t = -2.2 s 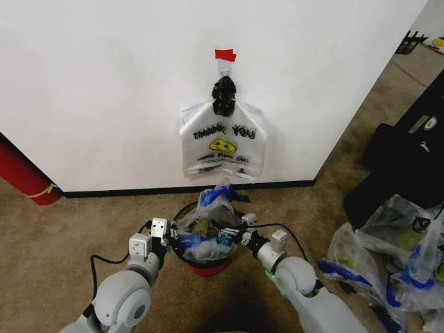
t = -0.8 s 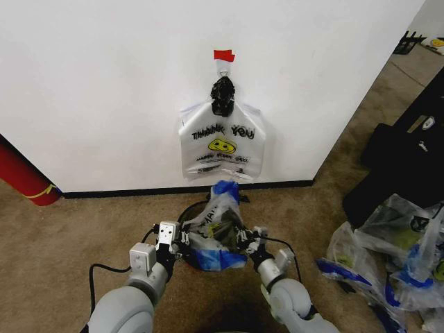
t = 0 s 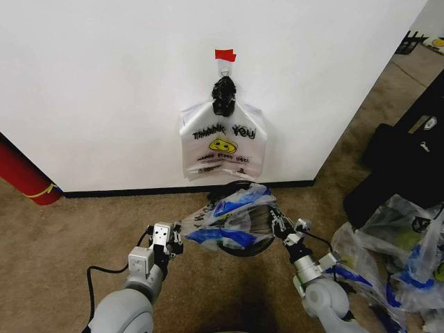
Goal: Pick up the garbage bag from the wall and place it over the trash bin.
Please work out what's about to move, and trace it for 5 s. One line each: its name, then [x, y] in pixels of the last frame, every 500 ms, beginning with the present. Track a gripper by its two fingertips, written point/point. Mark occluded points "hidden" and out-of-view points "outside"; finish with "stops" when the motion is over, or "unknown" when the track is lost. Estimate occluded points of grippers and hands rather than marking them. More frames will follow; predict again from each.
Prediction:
translucent garbage bag with blue tape: [231, 219] [233, 216] [235, 220] [235, 216] [224, 217] [217, 218] [211, 218] [212, 222] [211, 227] [212, 224] [218, 214]
red trash bin with black rim: [241, 218] [237, 218] [236, 216] [237, 211] [225, 214] [218, 214] [213, 212] [216, 216] [218, 226] [220, 226] [224, 216]
robot's left gripper: [180, 222]/[180, 222] [176, 198]/[185, 202] [182, 194]/[196, 217] [188, 200]/[199, 234] [228, 197]/[243, 234] [228, 212]/[234, 230] [222, 215]/[223, 216] [219, 198]/[219, 198] [185, 178]/[185, 178] [186, 178]/[187, 178] [179, 165]/[196, 175]
robot's right gripper: [270, 204]/[270, 204] [264, 205]/[264, 205] [265, 202]/[265, 202] [267, 198]/[267, 198] [256, 200]/[256, 200] [244, 196]/[244, 196] [244, 195]/[243, 195] [246, 197]/[246, 197] [251, 206]/[251, 206] [252, 204]/[252, 204] [256, 205]/[256, 205]

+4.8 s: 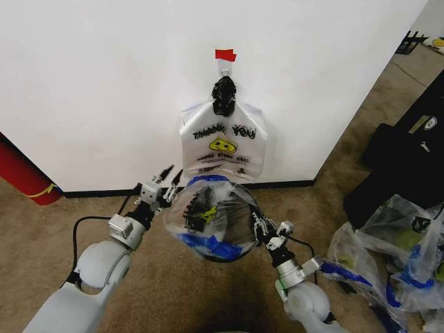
translucent garbage bag with blue tape: [214, 218] [222, 210] [222, 209] [223, 207] [227, 206] [227, 203] [227, 200] [226, 198] [227, 200] [227, 203] [224, 206]
red trash bin with black rim: [222, 220] [226, 212] [226, 211] [228, 208] [233, 200] [231, 199] [229, 197] [228, 196] [228, 199] [228, 202] [225, 207]
robot's left gripper: [171, 166]/[180, 170] [212, 206]/[223, 235] [211, 213]/[218, 240] [216, 224]/[218, 234] [214, 246]/[214, 246] [208, 249]/[208, 249] [201, 242]/[202, 246] [197, 252]/[195, 276] [204, 189]/[229, 209] [217, 212]/[229, 218] [227, 206]/[227, 206]
robot's right gripper: [252, 205]/[252, 205] [260, 201]/[260, 201] [261, 199]/[261, 199] [261, 197]/[261, 197] [268, 193]/[268, 193] [263, 196]/[263, 196] [258, 195]/[258, 195] [260, 194]/[260, 194] [259, 195]/[259, 195] [257, 195]/[257, 195] [254, 196]/[254, 196]

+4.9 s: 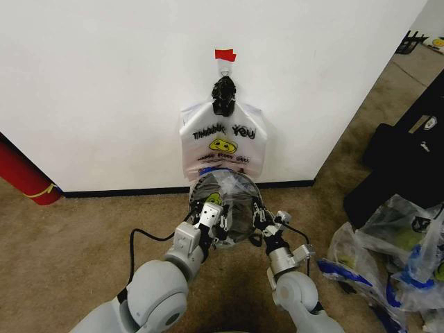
translucent garbage bag with blue tape: [225, 206] [222, 208] [217, 210] [213, 211] [213, 210] [211, 211] [206, 214] [201, 216] [207, 214] [209, 213] [204, 215]
red trash bin with black rim: [225, 206] [222, 209] [218, 212] [213, 213] [213, 212] [212, 214] [207, 217] [203, 220] [208, 217] [210, 216] [206, 217]
robot's left gripper: [227, 207]/[227, 207] [225, 206]/[225, 206] [218, 203]/[218, 203] [212, 197]/[213, 197] [215, 197]/[215, 197] [214, 210]/[215, 210] [214, 213]/[214, 213] [210, 199]/[210, 199] [218, 209]/[218, 209] [211, 212]/[211, 212] [214, 202]/[214, 202]
robot's right gripper: [255, 197]/[255, 197] [251, 197]/[251, 197] [248, 199]/[248, 199] [244, 200]/[244, 200] [244, 201]/[244, 201] [239, 197]/[238, 197] [237, 202]/[237, 202] [233, 205]/[233, 205] [238, 201]/[238, 201] [240, 200]/[240, 200] [235, 202]/[235, 202]

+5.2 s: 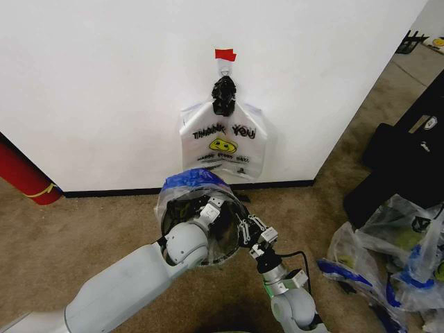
translucent garbage bag with blue tape: [201, 215] [222, 212] [233, 213] [234, 224] [233, 234] [235, 237] [240, 225] [248, 206] [251, 200] [240, 210] [232, 221]
red trash bin with black rim: [204, 219] [223, 215] [232, 216] [233, 226] [230, 235] [231, 237] [237, 226] [245, 207] [248, 201] [238, 212] [231, 225]
robot's left gripper: [215, 200]/[215, 200] [218, 216]/[218, 216] [205, 199]/[209, 202] [203, 185]/[221, 199] [190, 180]/[215, 197] [188, 181]/[211, 195] [188, 178]/[214, 194] [175, 197]/[201, 213] [193, 216]/[218, 230] [161, 191]/[188, 203] [159, 194]/[190, 202]
robot's right gripper: [235, 203]/[235, 203] [255, 201]/[255, 201] [263, 204]/[262, 204] [268, 211]/[268, 212] [264, 216]/[264, 216] [264, 219]/[264, 219] [267, 214]/[267, 214] [284, 201]/[284, 201] [281, 202]/[281, 202] [269, 211]/[269, 211] [261, 219]/[261, 219]

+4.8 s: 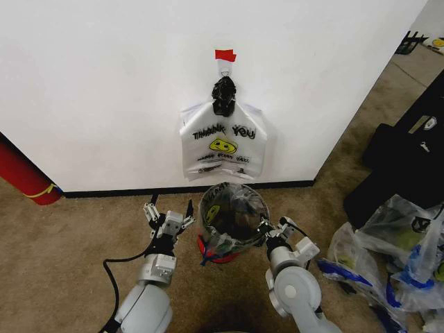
translucent garbage bag with blue tape: [232, 219] [232, 224] [230, 230] [230, 231] stops
red trash bin with black rim: [231, 223] [231, 228] [230, 232] stops
robot's left gripper: [159, 191]/[189, 200] [158, 196]/[189, 204] [157, 198]/[188, 206] [156, 201]/[188, 208] [156, 203]/[187, 211] [186, 207]/[217, 217] [205, 196]/[231, 212] [238, 185]/[259, 204] [244, 190]/[262, 209] [246, 190]/[263, 210] [211, 152]/[240, 168]
robot's right gripper: [262, 215]/[262, 215] [261, 220]/[261, 220] [259, 220]/[258, 220] [270, 225]/[260, 220] [273, 229]/[254, 218] [273, 235]/[254, 224] [275, 230]/[254, 225] [271, 229]/[250, 226] [272, 228]/[251, 225] [275, 226]/[252, 224] [266, 206]/[244, 217]

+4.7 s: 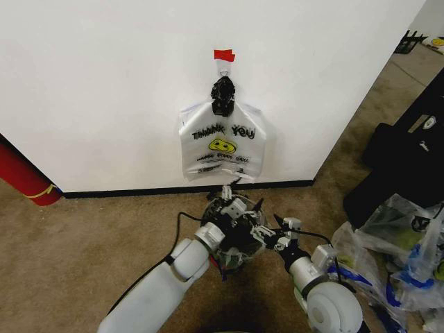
robot's left gripper: [241, 177]/[262, 197] [182, 162]/[213, 172] [160, 182]/[196, 188] [163, 190]/[200, 196] [167, 188]/[202, 194] [168, 187]/[202, 194] [168, 191]/[202, 197] [167, 194]/[201, 201] [167, 193]/[201, 200] [160, 187]/[195, 192] [135, 174]/[172, 178]
robot's right gripper: [271, 216]/[248, 216] [270, 209]/[250, 226] [291, 223]/[272, 242] [299, 240]/[288, 261] [273, 231]/[267, 252] [270, 235]/[267, 245] [272, 236]/[272, 236] [268, 247]/[268, 247] [275, 242]/[275, 242] [304, 207]/[292, 214] [352, 192]/[315, 188]

